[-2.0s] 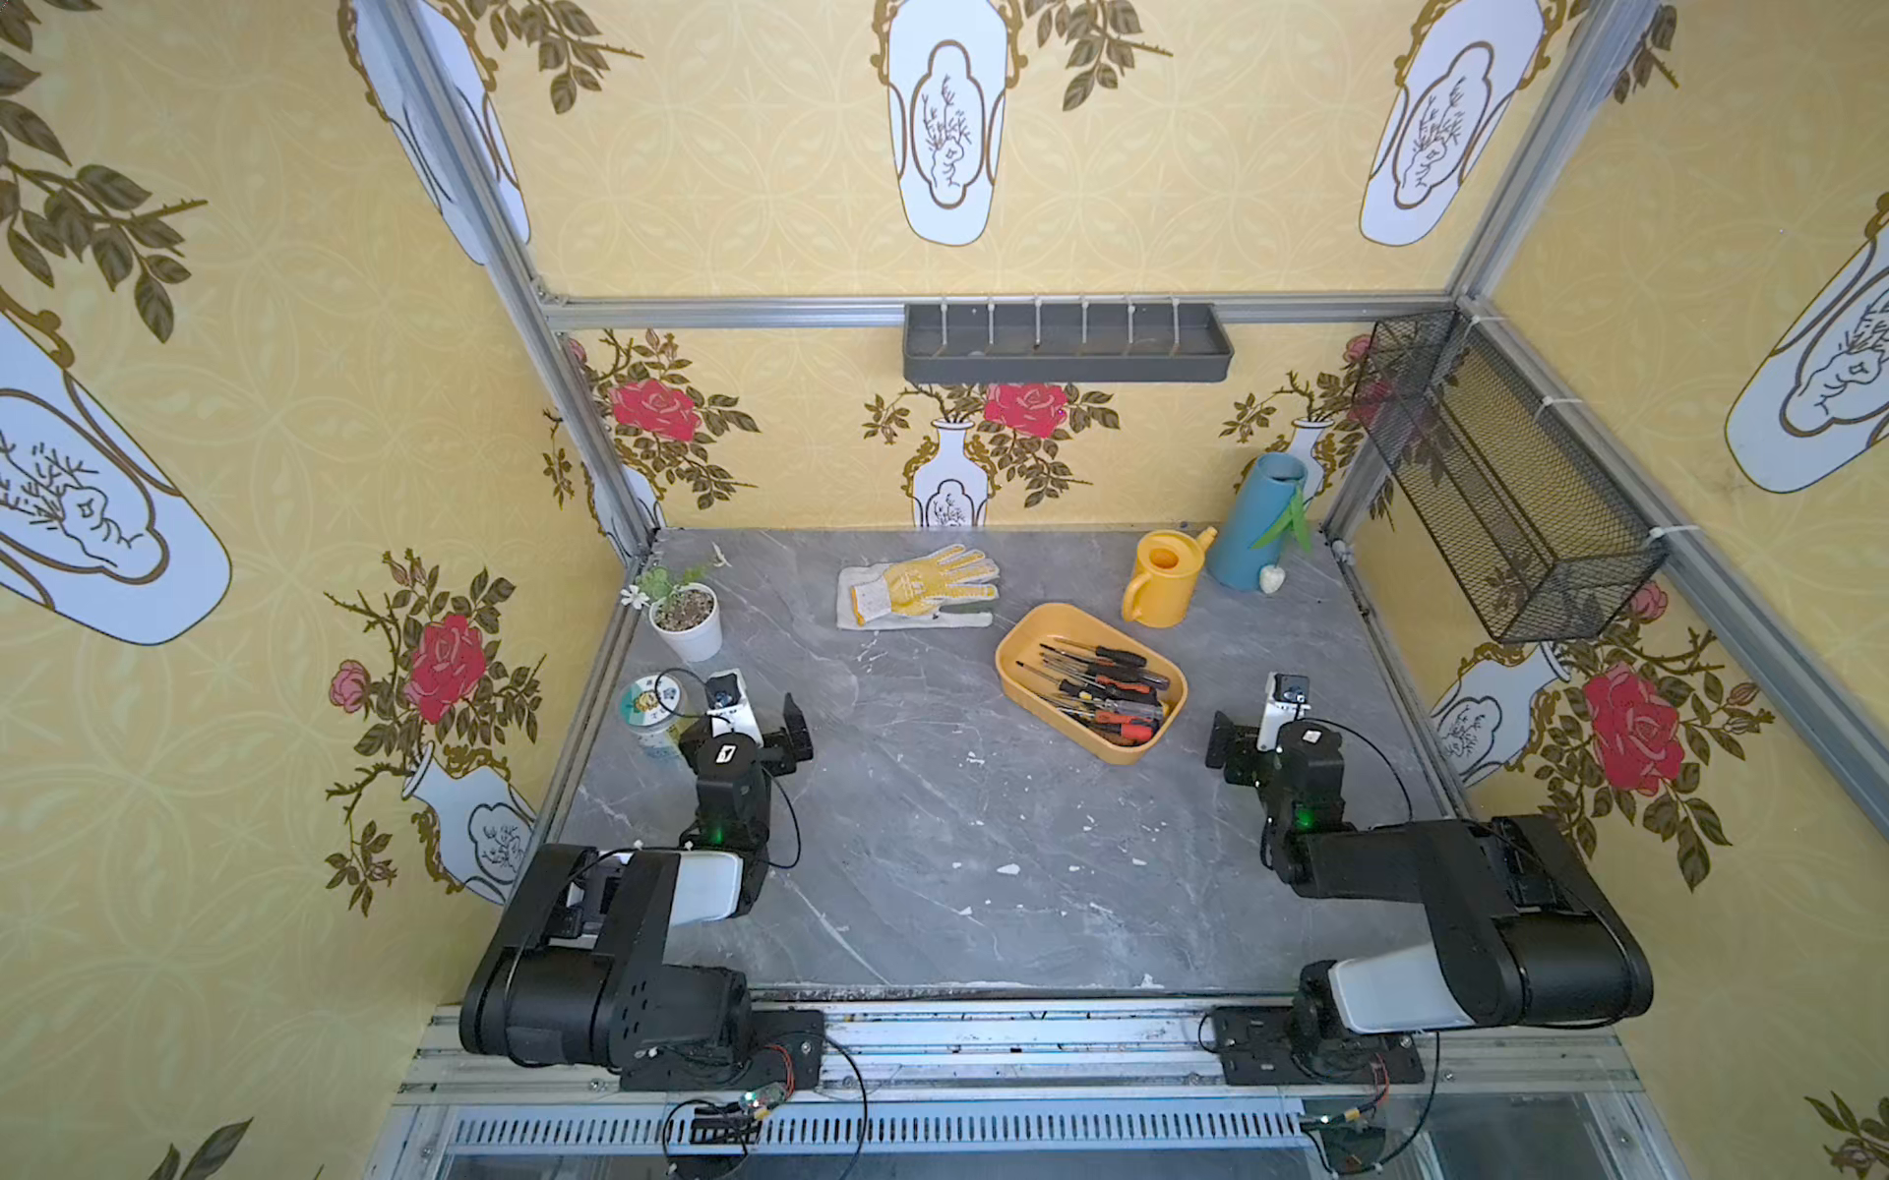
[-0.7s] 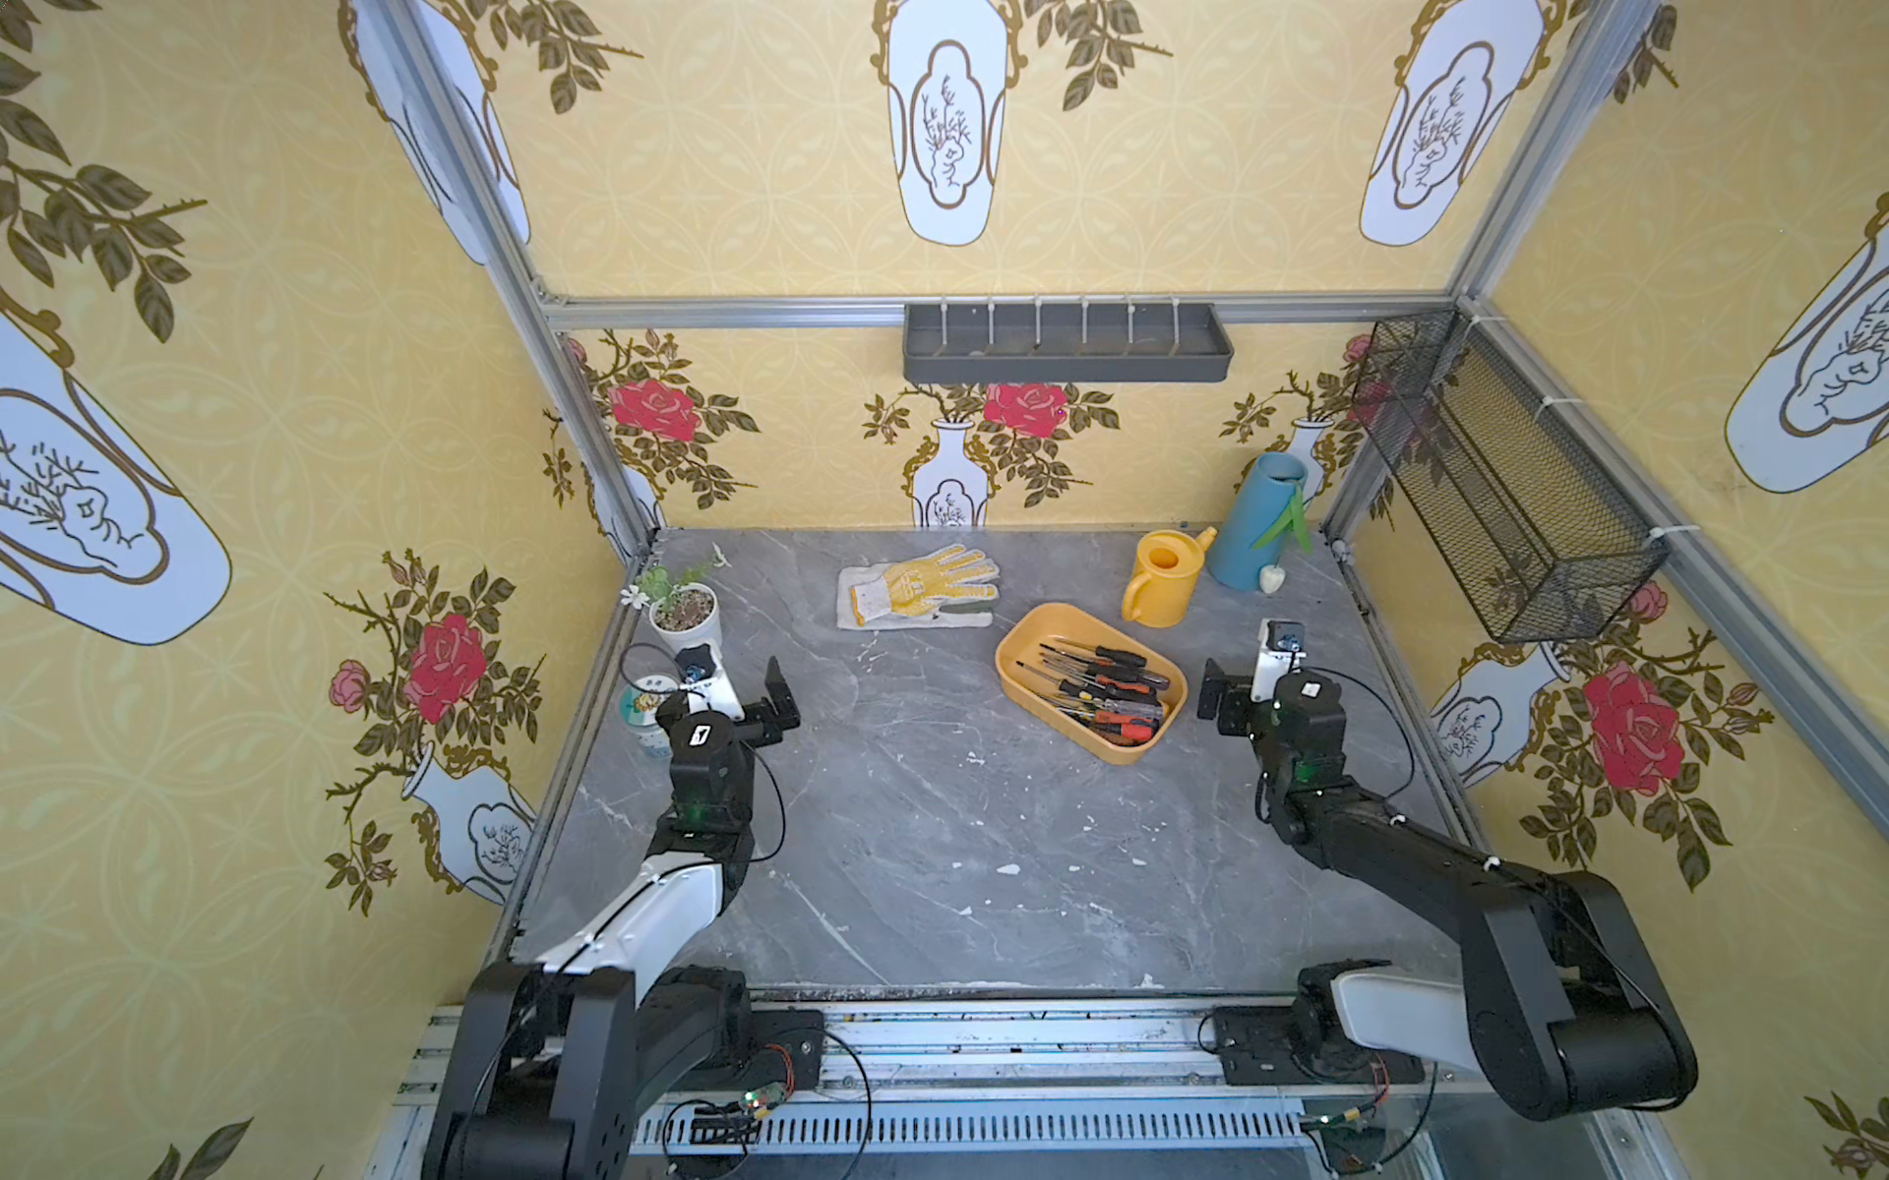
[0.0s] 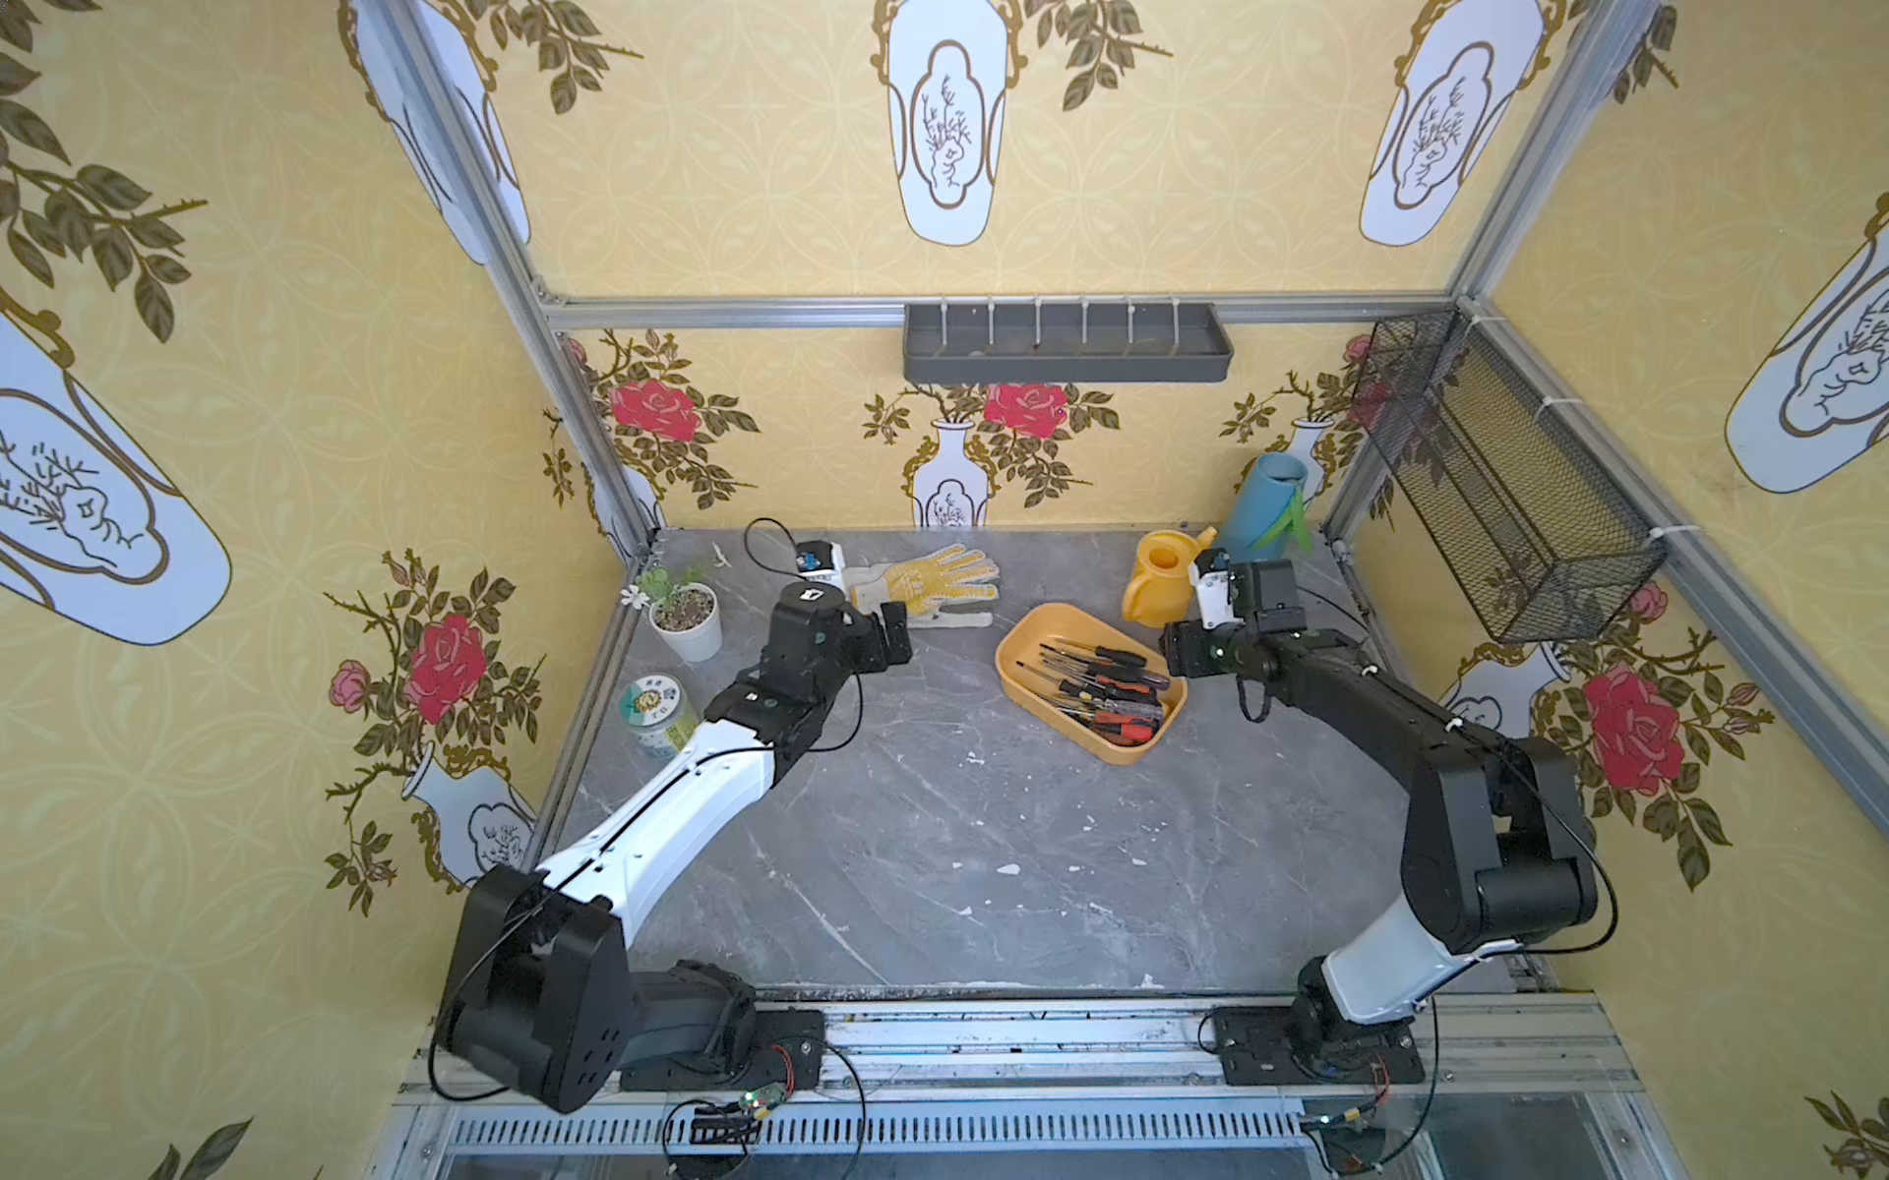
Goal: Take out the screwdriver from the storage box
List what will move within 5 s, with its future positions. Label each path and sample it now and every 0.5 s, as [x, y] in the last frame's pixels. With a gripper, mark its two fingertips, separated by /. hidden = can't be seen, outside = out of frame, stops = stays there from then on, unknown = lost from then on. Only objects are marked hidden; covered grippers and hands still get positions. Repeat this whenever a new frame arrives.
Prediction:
yellow storage box: [1089, 681] [1089, 681] [1068, 681] [1033, 684] [1001, 702] [983, 717] stops
black screwdriver: [1098, 667] [1098, 667] [1080, 670] [1048, 676] [1015, 696] [998, 708] [996, 716] stops
black screwdriver with yellow cap: [1107, 687] [1107, 687] [1086, 690] [1048, 696] [1012, 717] [995, 732] [993, 738] stops
robot's left gripper: [830, 614]/[903, 606] [897, 661]/[965, 649] [906, 693]/[971, 675] [908, 695]/[973, 675] [912, 712]/[957, 693] [908, 723]/[930, 711] [914, 718]/[919, 716] stops
robot's right gripper: [1160, 643]/[1210, 637] [1149, 658]/[1181, 656] [1128, 679]/[1147, 675] [1092, 701]/[1102, 697] [1060, 714]/[1066, 712] [1041, 727]/[1049, 724] [1018, 694]/[1042, 684] [992, 714]/[1013, 702] [974, 766]/[995, 751] stops

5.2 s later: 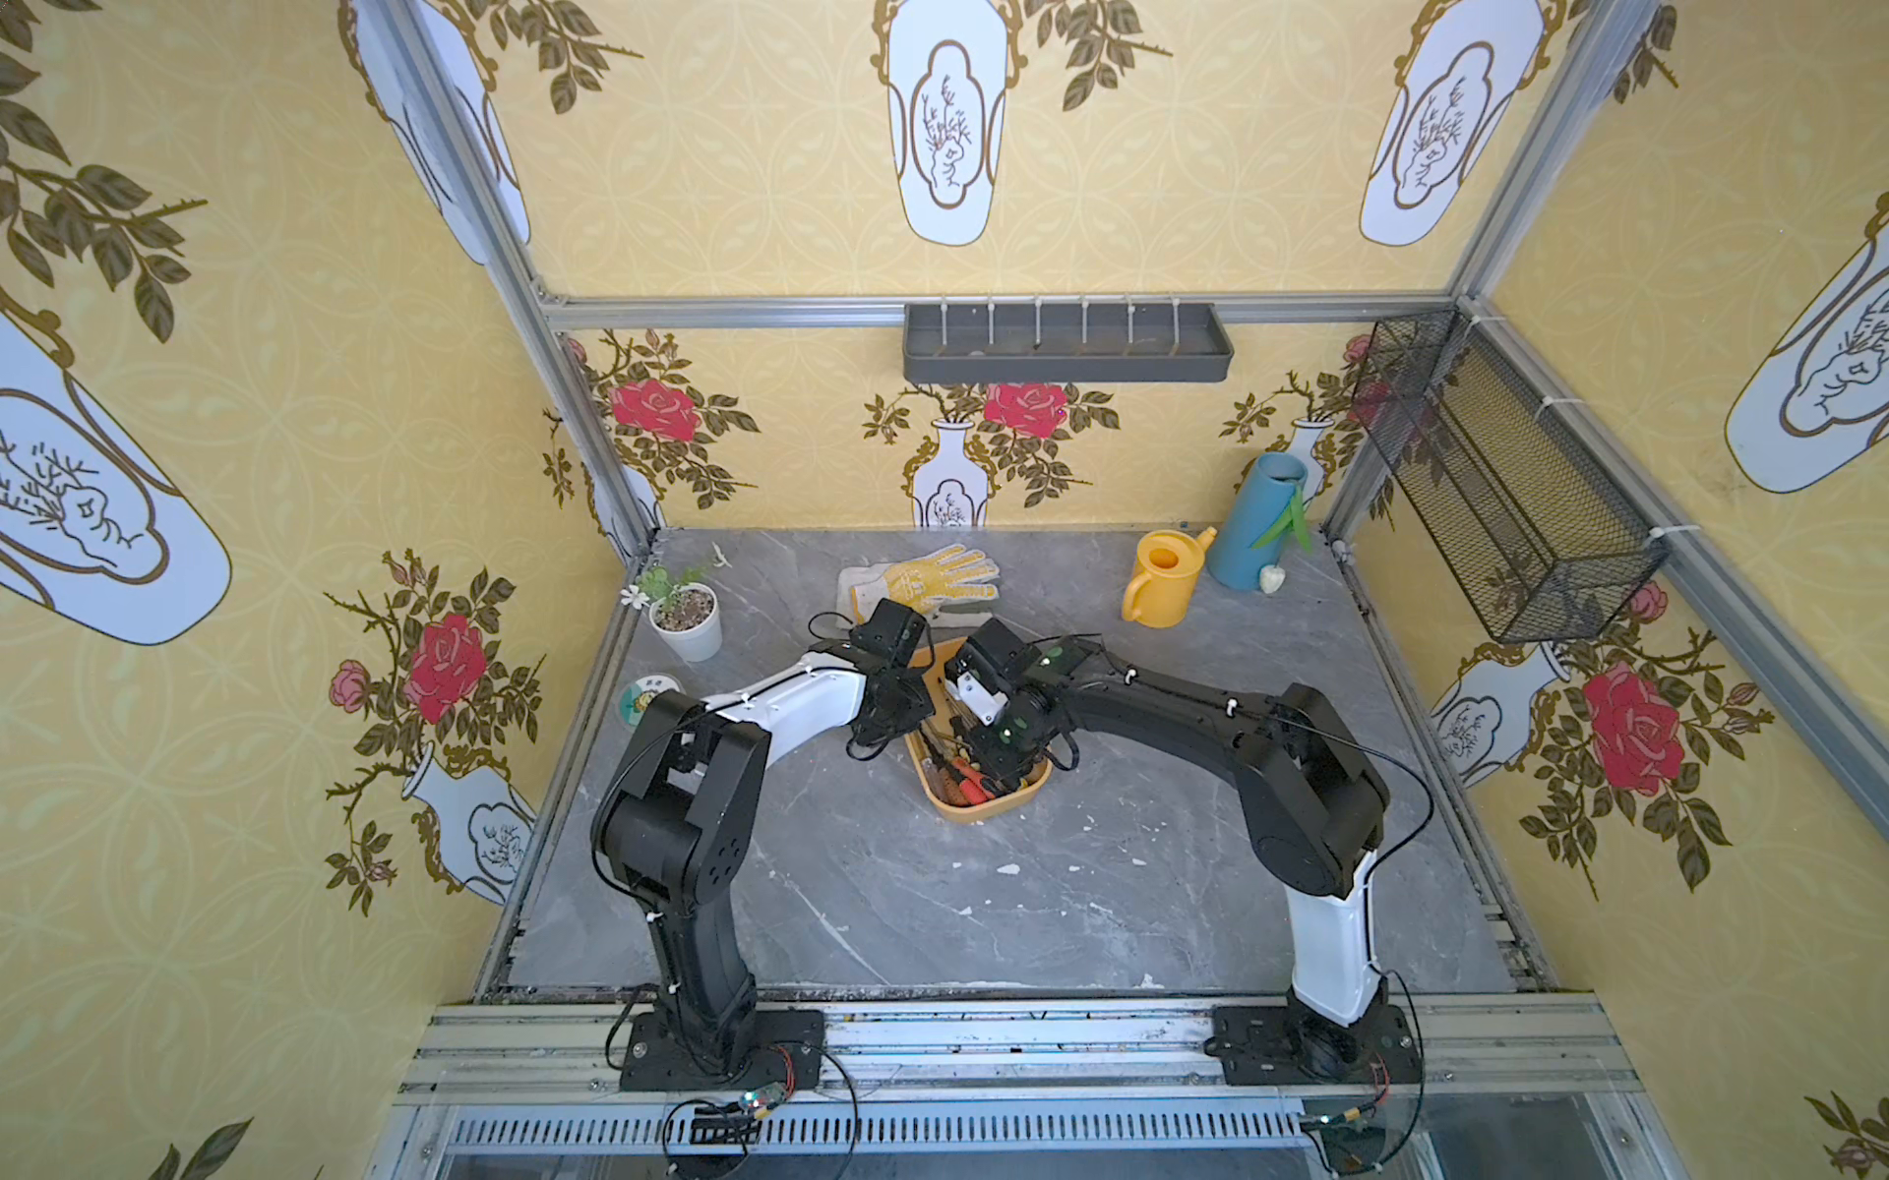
robot's right gripper: [985, 764]/[1002, 751] [992, 761]/[1002, 753] [1005, 728]/[1017, 722] [1092, 679]/[1104, 676] [1111, 730]/[1124, 728] [1095, 754]/[1108, 752] [1089, 755]/[1116, 749] [1074, 746]/[1110, 738] [1022, 691]/[1062, 675] [962, 711]/[994, 694] [961, 743]/[988, 729]

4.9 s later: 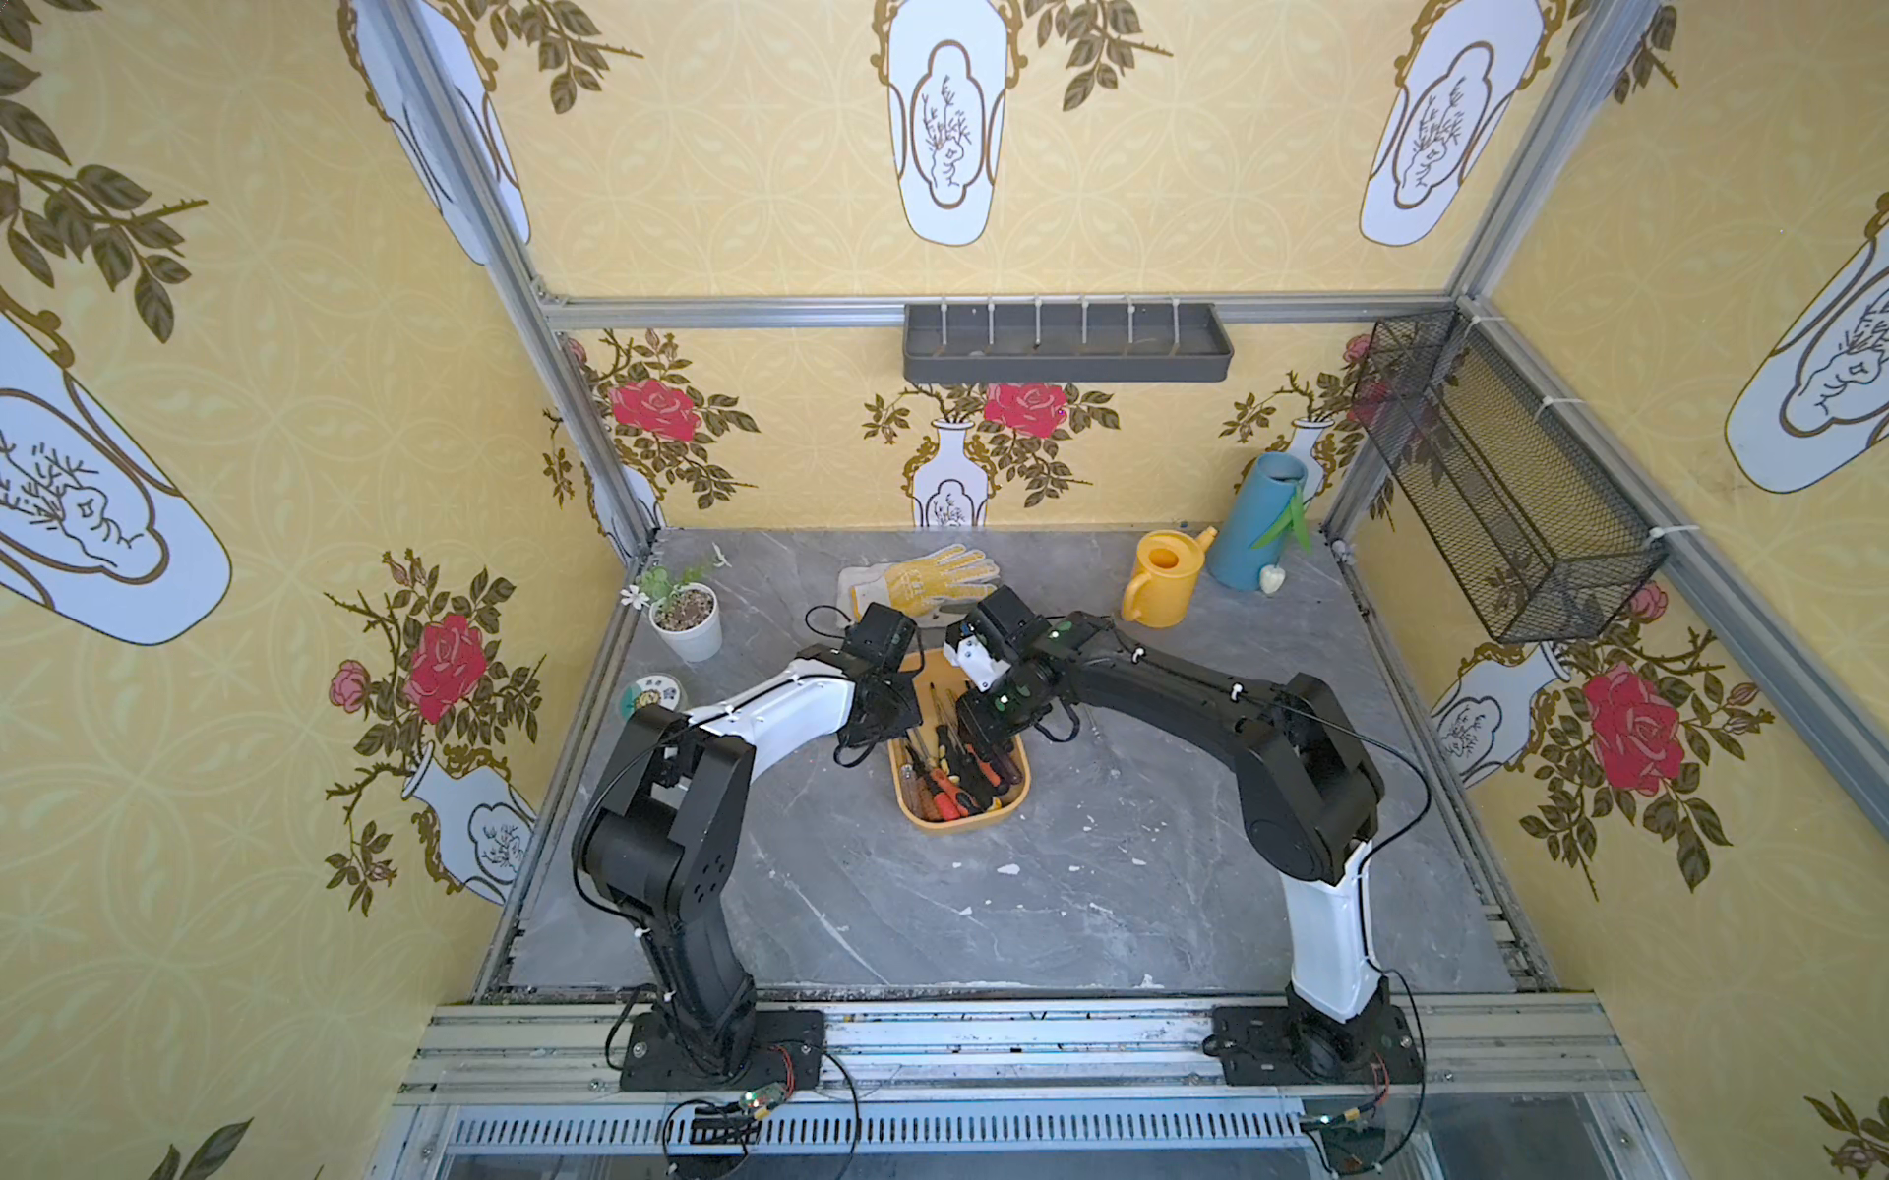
black screwdriver: [971, 729] [971, 729] [972, 727] [978, 719] [984, 711] [999, 700] [1051, 676] [1110, 676] [1110, 693] [1113, 714] [1119, 729]
robot's right gripper: [961, 738]/[987, 724] [959, 748]/[983, 735] [969, 743]/[983, 735] [971, 740]/[983, 734] [970, 729]/[982, 722] [987, 708]/[999, 702] [1030, 670]/[1044, 665] [1103, 675]/[1117, 673] [1109, 706]/[1123, 704] [1113, 731]/[1126, 729] [1119, 758]/[1133, 756]

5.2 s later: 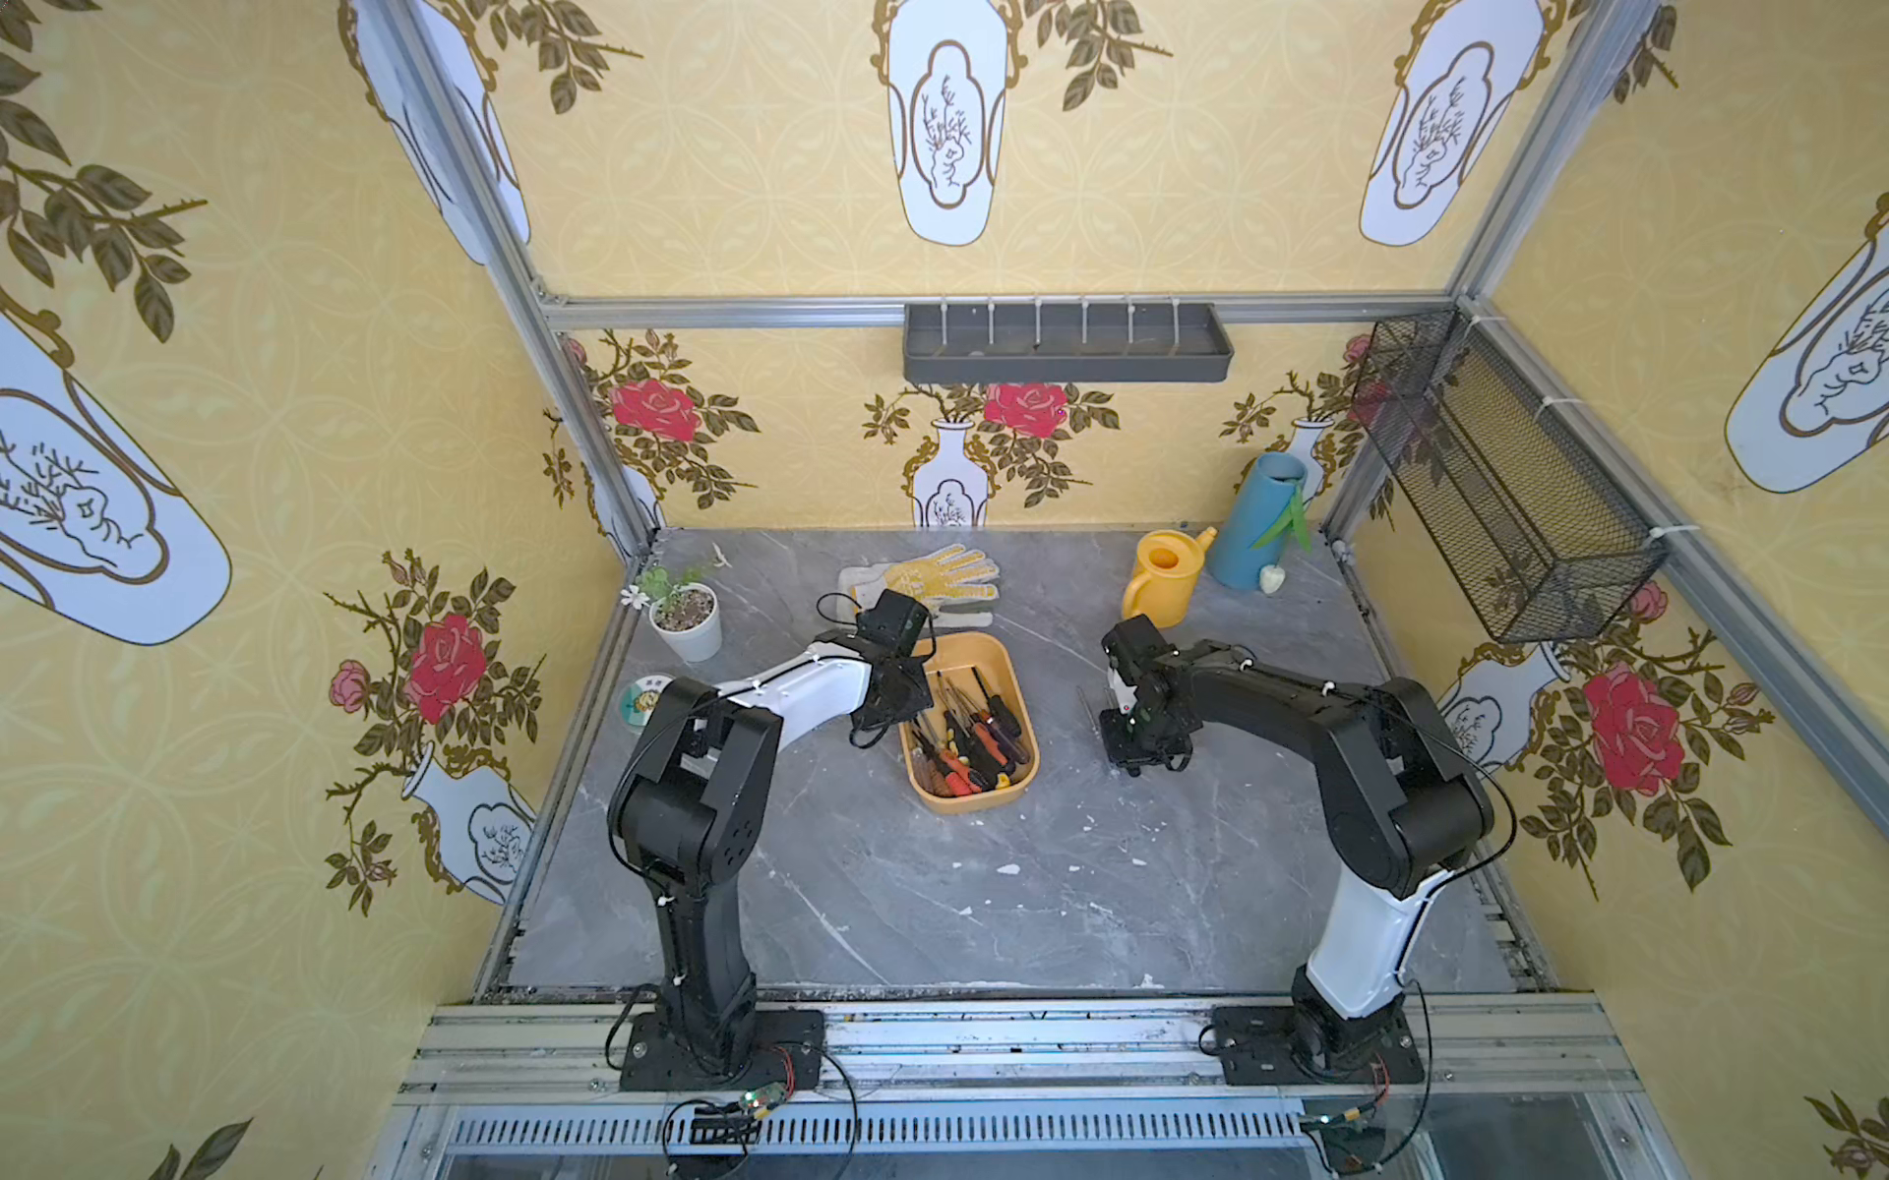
robot's right gripper: [1119, 760]/[1133, 759] [1113, 762]/[1136, 760] [1112, 748]/[1136, 745] [1070, 709]/[1100, 700] [1004, 707]/[1033, 693] [967, 753]/[993, 739] [965, 769]/[989, 756] stops

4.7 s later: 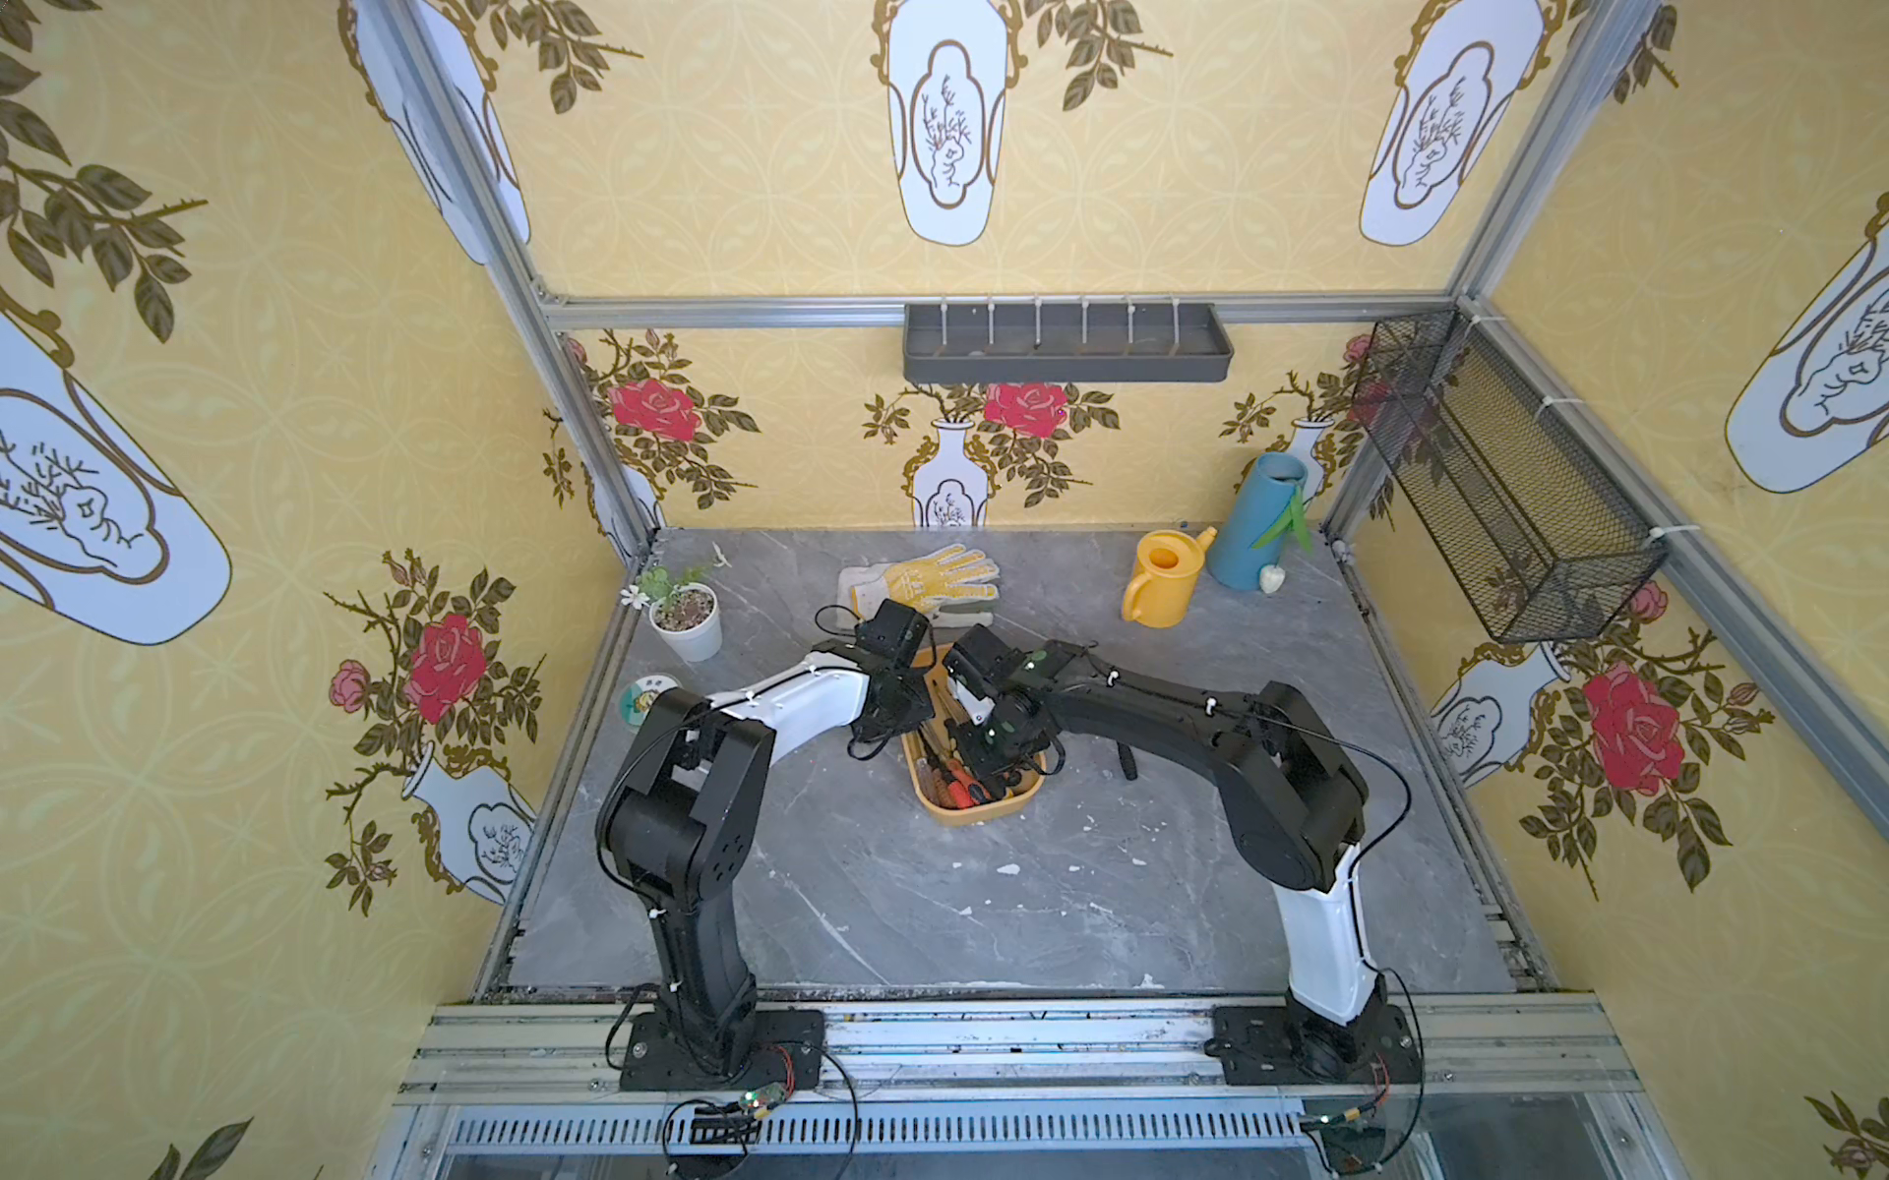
black screwdriver with yellow cap: [986, 746] [986, 746] [990, 743] [1006, 735] [1048, 710] [1068, 719] [1075, 735] stops
robot's right gripper: [977, 765]/[989, 760] [981, 760]/[993, 755] [980, 745]/[992, 741] [987, 735]/[1000, 731] [1031, 701]/[1044, 699] [1064, 708]/[1077, 707] [1065, 734]/[1078, 733] [1067, 741]/[1081, 740] [1061, 745]/[1085, 743] [1056, 732]/[1094, 730] [1020, 696]/[1059, 686]

